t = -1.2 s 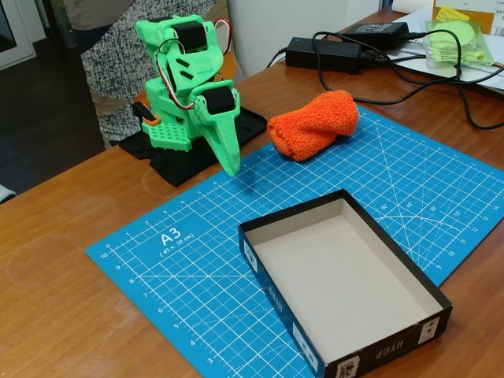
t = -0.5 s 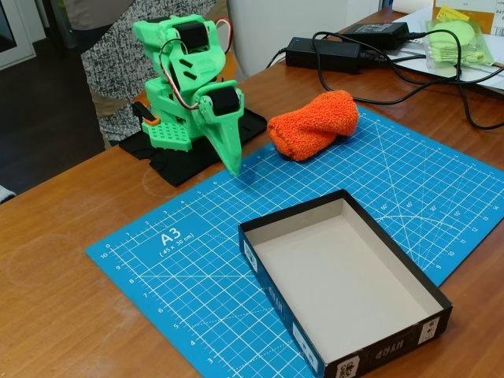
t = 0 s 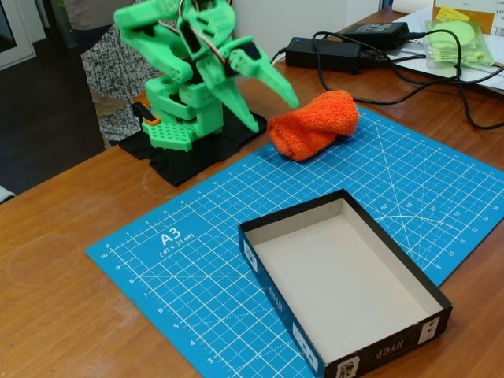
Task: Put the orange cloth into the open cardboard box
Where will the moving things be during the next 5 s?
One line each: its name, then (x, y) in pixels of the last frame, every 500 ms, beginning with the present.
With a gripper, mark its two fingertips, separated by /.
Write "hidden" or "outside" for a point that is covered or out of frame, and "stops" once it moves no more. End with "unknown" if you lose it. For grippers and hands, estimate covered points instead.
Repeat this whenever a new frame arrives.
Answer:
rolled orange cloth: (313, 125) (314, 125) (314, 126) (318, 126) (324, 129) (319, 134) (319, 137) (326, 149) (335, 200) (327, 236) (318, 272)
gripper: (260, 130)/(291, 118) (281, 111)/(319, 116) (300, 99)/(337, 105) (307, 115)/(330, 125) (322, 119)/(350, 133) (321, 135)/(324, 137) (339, 121)/(341, 122) (332, 156)/(333, 156) (360, 185)/(363, 185) (341, 208)/(344, 207) (317, 266)/(320, 265)

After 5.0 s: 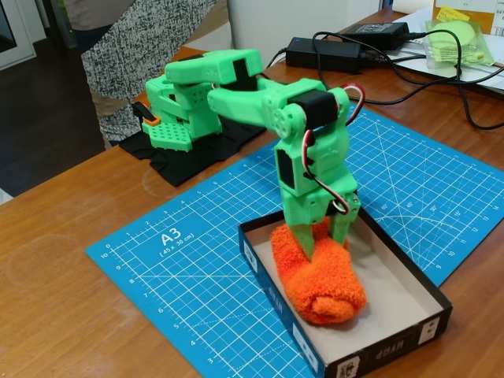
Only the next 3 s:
open black cardboard box: (343, 286) (344, 291) (345, 295) stops
gripper: (317, 266)/(320, 265) (311, 261)/(358, 257) (295, 195)/(344, 187) (299, 81)/(304, 78) (283, 88)/(283, 88) (254, 163)/(254, 163) (252, 164)/(252, 164)

